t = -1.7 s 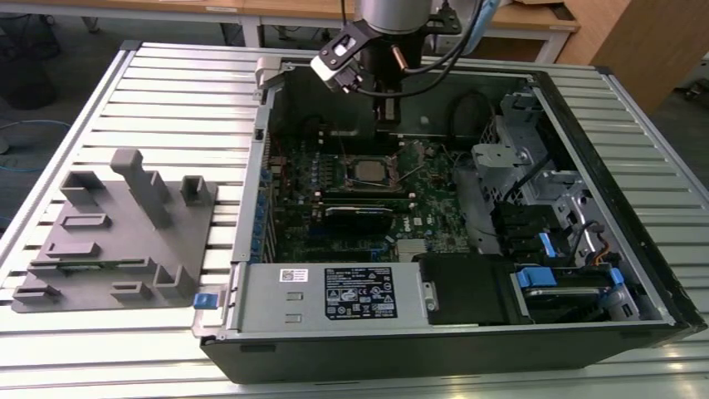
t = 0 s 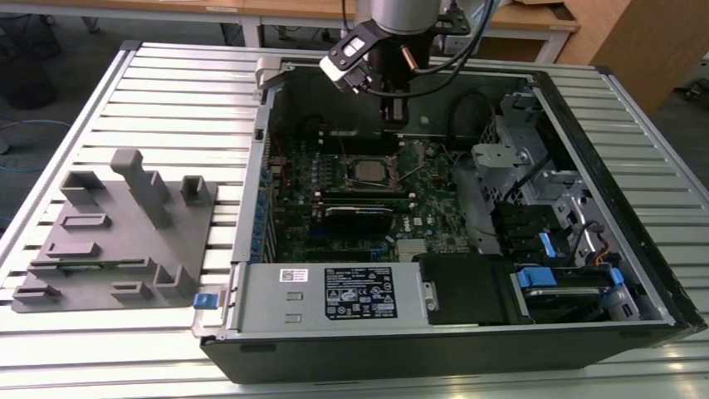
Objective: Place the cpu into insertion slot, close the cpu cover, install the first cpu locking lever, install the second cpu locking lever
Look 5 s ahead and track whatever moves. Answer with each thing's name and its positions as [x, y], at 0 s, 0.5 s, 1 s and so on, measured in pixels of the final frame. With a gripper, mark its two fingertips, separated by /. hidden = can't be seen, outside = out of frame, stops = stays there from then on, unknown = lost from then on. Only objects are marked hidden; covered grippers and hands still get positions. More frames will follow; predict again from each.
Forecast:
gripper: [388, 151]/[388, 150] [391, 151]/[391, 150] [392, 151]/[392, 150] [392, 151]/[392, 150] [394, 151]/[394, 150] [397, 151]/[397, 150] [401, 150]/[401, 150] [406, 150]/[406, 150] [412, 150]/[412, 150] [419, 150]/[419, 150] [429, 150]/[429, 150]

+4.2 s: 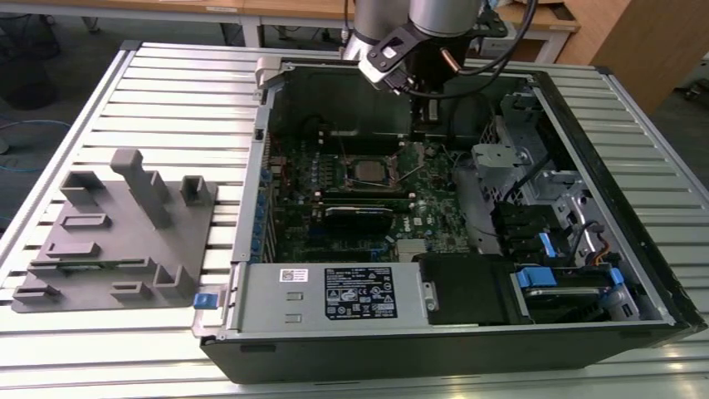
gripper: [415, 150]/[415, 150] [423, 150]/[423, 150] [432, 150]/[432, 150] [437, 150]/[436, 150] [436, 150]/[436, 150] [436, 152]/[436, 152] [436, 153]/[436, 153] [436, 153]/[436, 153] [436, 154]/[436, 153] [435, 157]/[435, 157] [435, 160]/[435, 160]

